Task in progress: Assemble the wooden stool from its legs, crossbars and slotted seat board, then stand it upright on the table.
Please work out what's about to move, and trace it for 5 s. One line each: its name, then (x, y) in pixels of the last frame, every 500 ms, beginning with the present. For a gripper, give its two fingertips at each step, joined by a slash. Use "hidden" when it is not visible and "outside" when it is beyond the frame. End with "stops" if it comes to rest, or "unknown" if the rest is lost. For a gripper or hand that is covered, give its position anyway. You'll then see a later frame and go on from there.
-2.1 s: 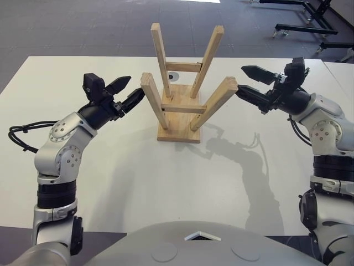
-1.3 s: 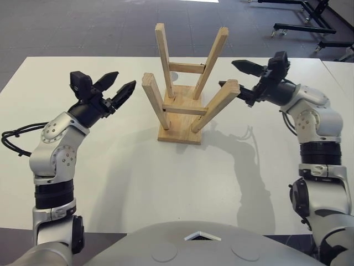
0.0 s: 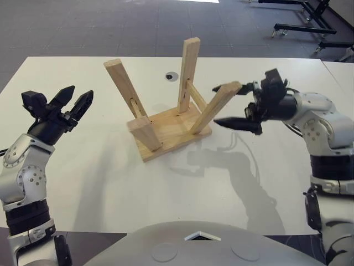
wooden stool: (172, 109) (169, 111) (169, 111) (170, 113) (170, 114) (166, 112) (166, 112) (165, 112) stops
left gripper: (75, 86)/(92, 90) (72, 87)/(90, 92) (106, 61)/(119, 74) (133, 75)/(142, 87) (149, 88)/(155, 96) (142, 66)/(149, 75) (76, 116)/(90, 127) (117, 127)/(129, 144) (127, 129)/(141, 145) (132, 124)/(144, 138) (132, 121)/(145, 136)
right gripper: (212, 90)/(213, 120) (227, 77)/(227, 108) (212, 57)/(208, 84) (195, 76)/(193, 101) (184, 93)/(184, 117) (185, 80)/(185, 106) (242, 94)/(240, 122) (220, 129)/(218, 150) (234, 88)/(220, 100) (232, 62)/(206, 73) (227, 87)/(208, 100)

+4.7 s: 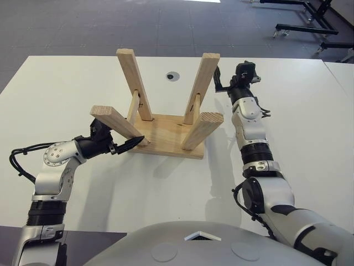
wooden stool: (163, 112) (163, 112) (164, 111) (165, 109) (166, 107) (165, 105) (164, 102) (170, 110) (178, 132) (182, 131) (163, 130)
left gripper: (132, 121)/(145, 136) (132, 121)/(145, 135) (135, 124)/(146, 137) (140, 129)/(147, 140) (143, 131)/(149, 140) (143, 131)/(148, 139) (143, 130)/(148, 139) (144, 136)/(150, 145) (147, 150)/(153, 159) (142, 146)/(146, 152) (124, 134)/(129, 140)
right gripper: (246, 60)/(216, 65) (215, 105)/(203, 123) (202, 128)/(198, 148) (200, 136)/(199, 151) (201, 138)/(200, 148) (198, 123)/(196, 136) (195, 108)/(192, 125) (195, 124)/(191, 141) (209, 145)/(204, 157) (213, 146)/(208, 151) (193, 137)/(188, 137)

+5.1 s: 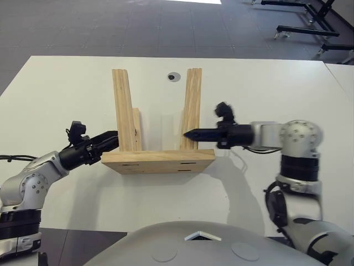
wooden stool: (158, 130) (155, 130) (158, 130) (157, 130) (157, 130) (157, 130) (159, 130) (167, 132) (168, 132) (167, 130) (167, 128)
left gripper: (121, 132)/(125, 137) (100, 130)/(110, 137) (86, 119)/(105, 128) (89, 135)/(106, 144) (62, 104)/(83, 101) (83, 92)/(100, 96) (101, 148)/(109, 166) (106, 161)/(113, 179) (121, 158)/(130, 178) (124, 156)/(134, 173) (124, 154)/(133, 168)
right gripper: (188, 135)/(183, 135) (236, 80)/(223, 84) (274, 64)/(249, 65) (253, 91)/(232, 94) (245, 74)/(225, 76) (238, 74)/(220, 79) (227, 121)/(222, 139) (225, 136)/(226, 156) (218, 145)/(220, 167) (216, 146)/(217, 165) (215, 144)/(215, 159)

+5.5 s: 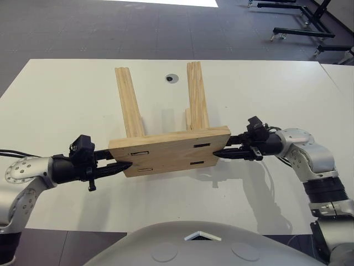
wooden stool: (166, 126) (168, 125) (167, 122) (165, 119) (161, 121) (150, 120) (150, 118) (167, 115) (166, 113) (171, 104) (175, 76)
left gripper: (124, 152)/(133, 163) (120, 138)/(126, 145) (114, 118)/(118, 116) (108, 97)/(109, 88) (111, 100)/(113, 91) (95, 99)/(97, 88) (90, 81)/(94, 83) (96, 71)/(109, 70) (71, 47)/(88, 50) (144, 80)/(170, 120) (152, 49)/(180, 81)
right gripper: (215, 142)/(213, 154) (218, 135)/(216, 142) (217, 128)/(215, 128) (216, 121)/(213, 115) (206, 122)/(202, 117) (233, 120)/(250, 116) (224, 57)/(212, 57) (233, 47)/(214, 45) (242, 37)/(222, 35) (237, 43)/(217, 41) (269, 34)/(247, 30)

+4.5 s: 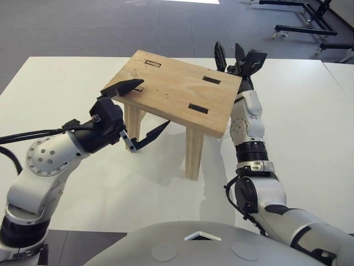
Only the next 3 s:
wooden stool: (171, 104) (175, 76) (172, 66) stops
left gripper: (144, 80)/(170, 120) (152, 49)/(180, 81) (110, 13)/(154, 33) (64, 2)/(117, 8) (72, 2)/(126, 12) (87, 7)/(137, 20) (94, 8)/(141, 23)
right gripper: (237, 43)/(217, 41) (269, 34)/(247, 30) (267, 20)/(244, 17) (272, 0)/(238, 0) (260, 0)/(226, 0) (260, 0)/(223, 1) (259, 0)/(222, 1)

